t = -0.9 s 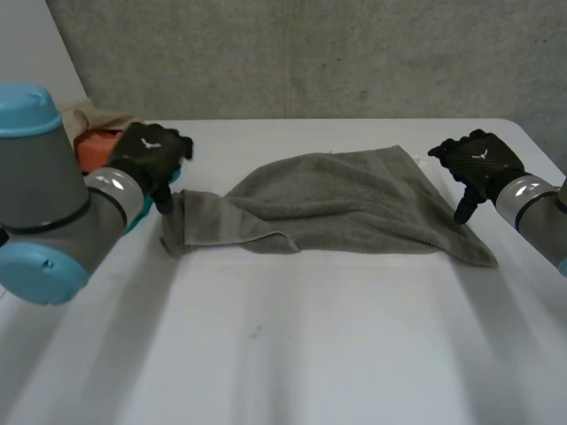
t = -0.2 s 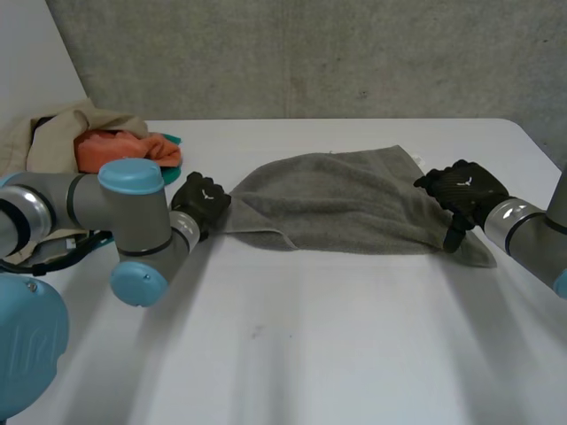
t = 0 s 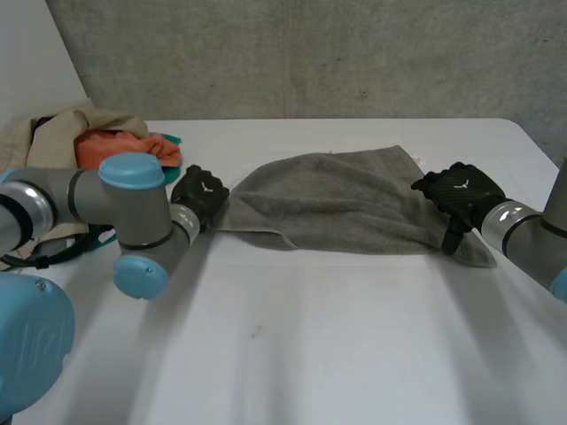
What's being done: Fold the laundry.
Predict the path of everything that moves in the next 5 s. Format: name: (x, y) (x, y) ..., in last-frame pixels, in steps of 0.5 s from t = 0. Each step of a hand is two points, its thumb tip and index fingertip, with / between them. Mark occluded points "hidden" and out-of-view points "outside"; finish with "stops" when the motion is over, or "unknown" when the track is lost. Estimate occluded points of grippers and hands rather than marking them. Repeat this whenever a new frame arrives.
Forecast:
gray towel: (335, 206) (324, 225) (318, 236) (313, 234) (294, 221) (282, 227) (353, 126) (354, 149) (324, 218) (324, 215) (324, 211)
left black-gloved robot hand: (202, 230)/(224, 205) (188, 241)/(204, 222) (187, 253)/(203, 228) (196, 240)/(218, 209) (199, 180)/(225, 153) (206, 183)/(228, 151) outside (201, 245)/(211, 227) (189, 233)/(198, 215) (168, 213)/(177, 195) (148, 193)/(157, 176)
right black-gloved robot hand: (447, 252)/(414, 187) (426, 283)/(392, 216) (413, 304)/(378, 236) (411, 308)/(374, 238) (370, 303)/(349, 232) (373, 266)/(361, 217) outside (378, 266)/(358, 243) (385, 269)/(367, 246) (396, 274)/(382, 252) (406, 279)/(397, 257)

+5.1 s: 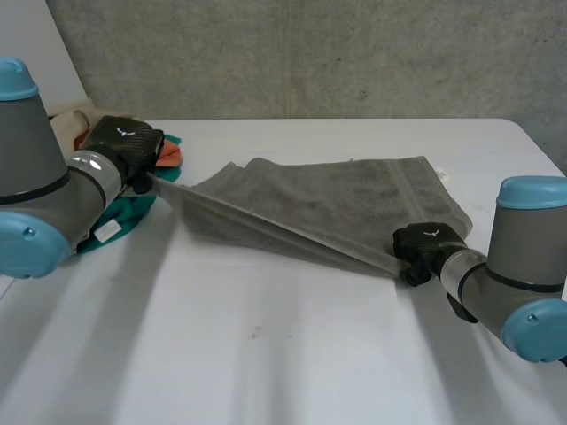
gray towel: (324, 211) (335, 290) (324, 118) (302, 176) (305, 189) (310, 206) (326, 244) (318, 112) (317, 154) (335, 240) (337, 226)
left black-gloved robot hand: (144, 189)/(152, 172) (134, 318)/(152, 300) outside (134, 185)/(145, 166) (128, 189)/(138, 171) (131, 193)/(142, 175) (138, 203)/(150, 186) (100, 52)/(111, 43) (130, 154)/(140, 135) (143, 226)/(159, 205) (179, 189)/(197, 138)
right black-gloved robot hand: (408, 280)/(400, 259) (517, 356)/(474, 336) (493, 75)/(482, 51) (438, 210)/(424, 184) (440, 237)/(433, 205) (454, 236)/(446, 212) (513, 239)/(495, 223) (530, 74)/(522, 56) (499, 158)/(485, 140) (517, 246)/(495, 228) (490, 200)/(469, 146)

